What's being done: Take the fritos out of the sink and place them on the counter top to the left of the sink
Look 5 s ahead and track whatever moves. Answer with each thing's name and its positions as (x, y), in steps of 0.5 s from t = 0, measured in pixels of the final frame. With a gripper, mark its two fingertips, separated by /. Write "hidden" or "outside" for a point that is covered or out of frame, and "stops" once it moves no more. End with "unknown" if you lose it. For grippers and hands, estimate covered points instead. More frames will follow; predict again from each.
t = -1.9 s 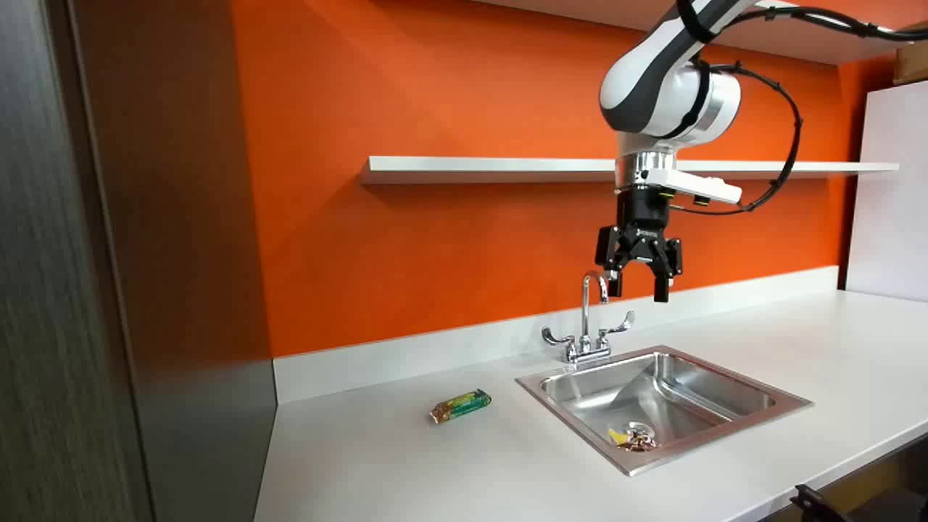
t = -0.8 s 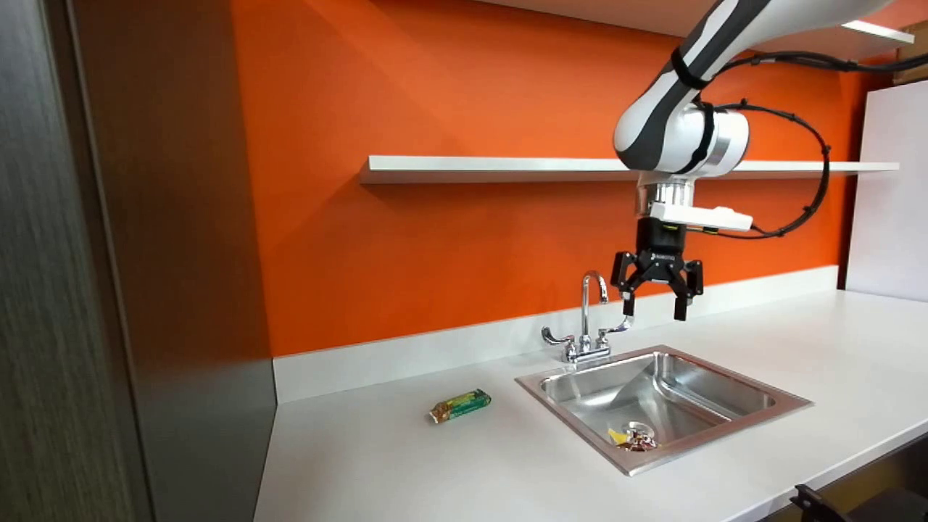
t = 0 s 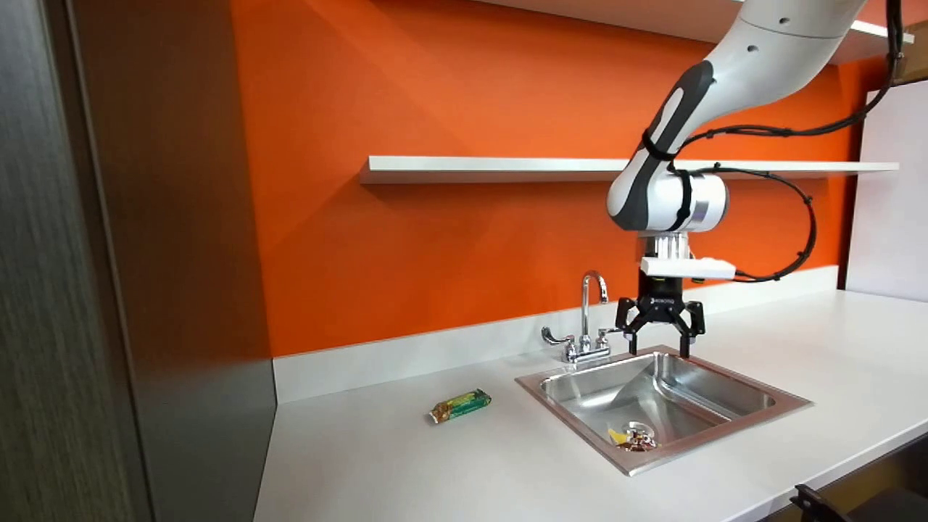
gripper: (683, 357)/(636, 355) (678, 378)/(633, 377) (676, 398)/(630, 398) (671, 410)/(627, 413) (667, 422)/(622, 426) (664, 430)/(620, 436) (665, 438)/(621, 444) (666, 442)/(626, 449) (656, 452)/(642, 454) (647, 449)/(647, 449) (636, 430)/(636, 430)

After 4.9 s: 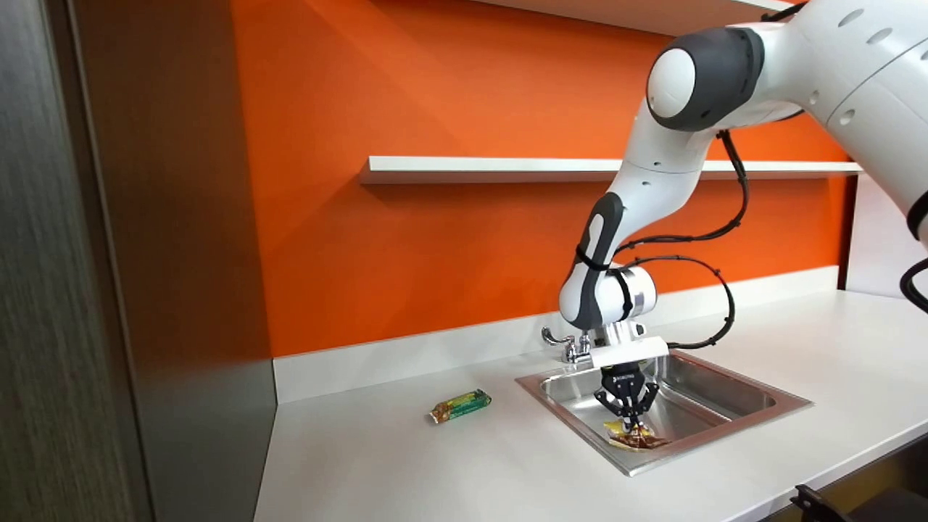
yellow and brown Fritos bag: (634, 441) (623, 409) (607, 393) (588, 387) (567, 405) (561, 426) (563, 433) (564, 440) stops
gripper: (638, 434)/(637, 434) (624, 402)/(623, 402) (614, 374)/(614, 375) (589, 373)/(589, 373) (562, 392)/(561, 393) (562, 411)/(561, 412) (565, 418)/(564, 419) (571, 415)/(558, 425) (571, 385)/(537, 408) (568, 353)/(531, 373) (580, 334)/(539, 350)

